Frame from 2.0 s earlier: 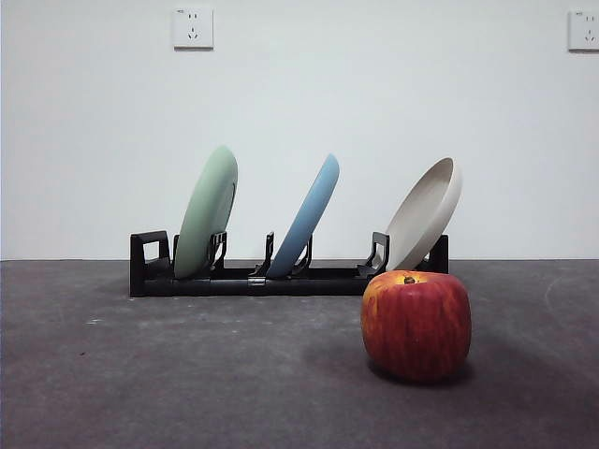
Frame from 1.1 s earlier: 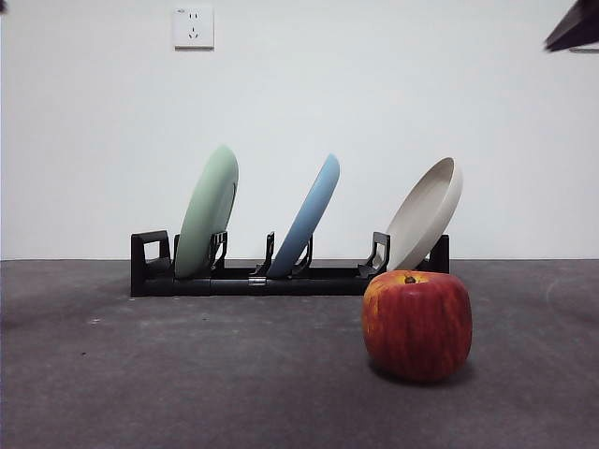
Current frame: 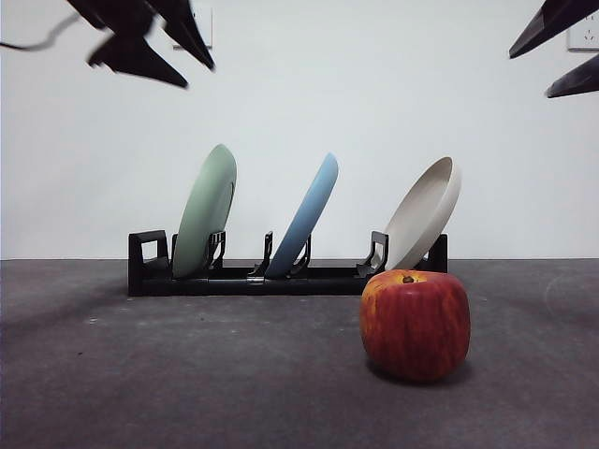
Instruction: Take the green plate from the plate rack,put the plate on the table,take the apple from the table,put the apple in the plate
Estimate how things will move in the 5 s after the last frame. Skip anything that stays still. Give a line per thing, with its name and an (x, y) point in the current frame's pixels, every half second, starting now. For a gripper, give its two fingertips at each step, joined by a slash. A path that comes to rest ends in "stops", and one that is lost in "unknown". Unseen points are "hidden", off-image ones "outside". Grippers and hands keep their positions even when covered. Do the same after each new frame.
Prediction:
green plate: (206, 212) (206, 212) (206, 205) (181, 78) (209, 131) (205, 293) (208, 334) stops
red apple: (416, 326) (416, 326) (416, 326) (416, 326) (416, 326) (416, 326) (416, 326) (416, 326) (422, 326) (340, 179) (235, 248)
left gripper: (213, 68)/(187, 86) (228, 156)/(200, 165) (230, 152)/(224, 149) (217, 19)/(211, 16) (263, 97)/(257, 90) (260, 299)/(254, 289) (312, 188)/(253, 186) outside outside outside outside
right gripper: (510, 55)/(547, 94) (510, 55)/(547, 94) (510, 55)/(547, 95) (510, 58)/(547, 96) (518, 65)/(559, 100) (518, 65)/(559, 100) (468, 69)/(536, 130) (364, 196)/(457, 211) (373, 355)/(471, 335) (292, 190)/(383, 191) (186, 264)/(279, 253)

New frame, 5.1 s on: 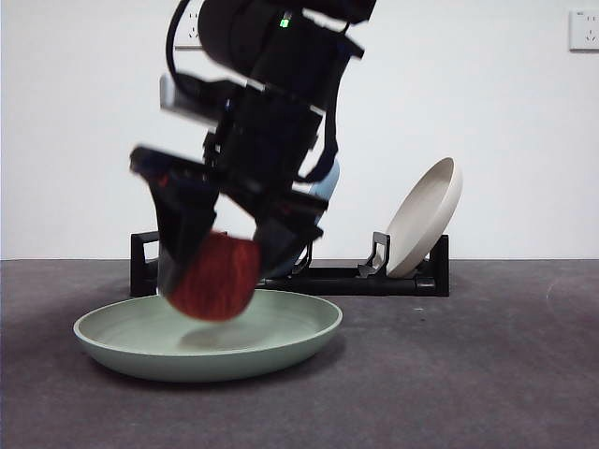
red apple: (212, 275) (225, 303) (218, 304) (213, 304) stops
right gripper: (163, 293)/(256, 278) (181, 323)/(269, 302) (171, 333)/(267, 315) (182, 231)/(282, 235) (254, 73)/(324, 95) (390, 38)/(400, 46) (444, 75)/(449, 84) (441, 65)/(446, 74) stops

